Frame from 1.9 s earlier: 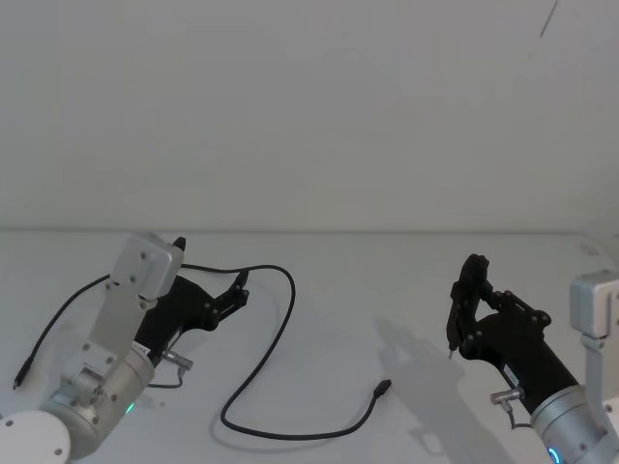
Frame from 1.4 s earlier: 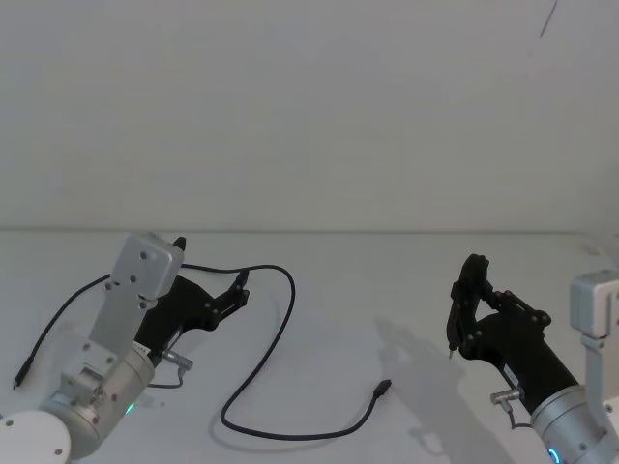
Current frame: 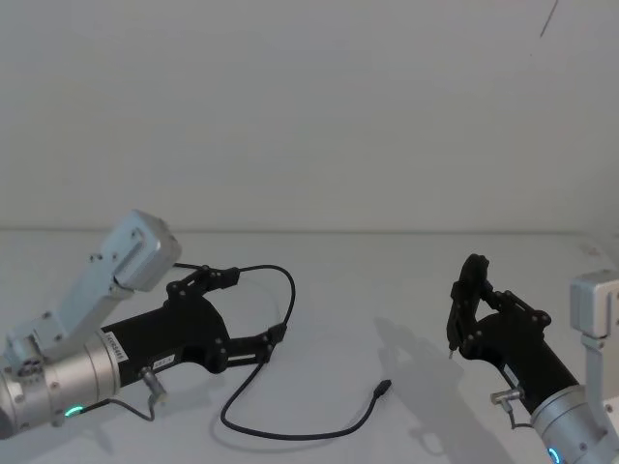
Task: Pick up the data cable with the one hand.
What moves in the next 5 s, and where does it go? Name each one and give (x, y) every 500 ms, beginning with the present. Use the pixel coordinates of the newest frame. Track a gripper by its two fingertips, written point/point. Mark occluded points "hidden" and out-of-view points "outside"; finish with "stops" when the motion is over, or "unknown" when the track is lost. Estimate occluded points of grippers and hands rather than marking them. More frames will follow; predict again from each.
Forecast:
black data cable: (217, 340) (217, 336) (217, 337) (217, 339) (217, 340) (216, 339) (215, 337) (213, 335) (208, 329) (207, 326) (211, 322)
robot's left gripper: (242, 270)/(286, 326) (264, 306)/(294, 379) (270, 338)/(293, 417) (280, 370)/(304, 446) (289, 382)/(314, 453) (304, 378)/(331, 445) (306, 379)/(334, 445) (312, 390)/(330, 432) (315, 405)/(320, 416) (315, 408)/(317, 412) (326, 391)/(327, 396)

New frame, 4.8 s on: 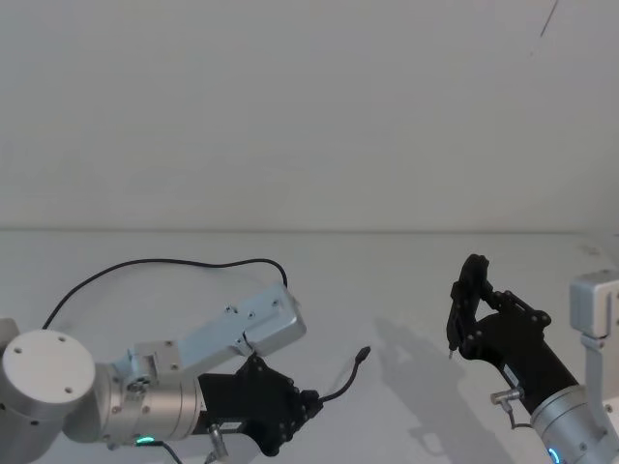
black voltage tester pen: (465, 301) (467, 297) (484, 257) (486, 235) (471, 232) (459, 235) (447, 243) (443, 249) stops
robot's left gripper: (320, 400)/(322, 404) (330, 383)/(331, 389) (317, 382)/(318, 387) (309, 379)/(309, 384) stops
robot's right gripper: (459, 282)/(478, 278) (461, 279)/(480, 275) (481, 232)/(501, 227) (487, 211)/(505, 210) (470, 209)/(486, 210) (456, 213)/(470, 214) (444, 221)/(459, 222) (443, 226)/(457, 227) stops

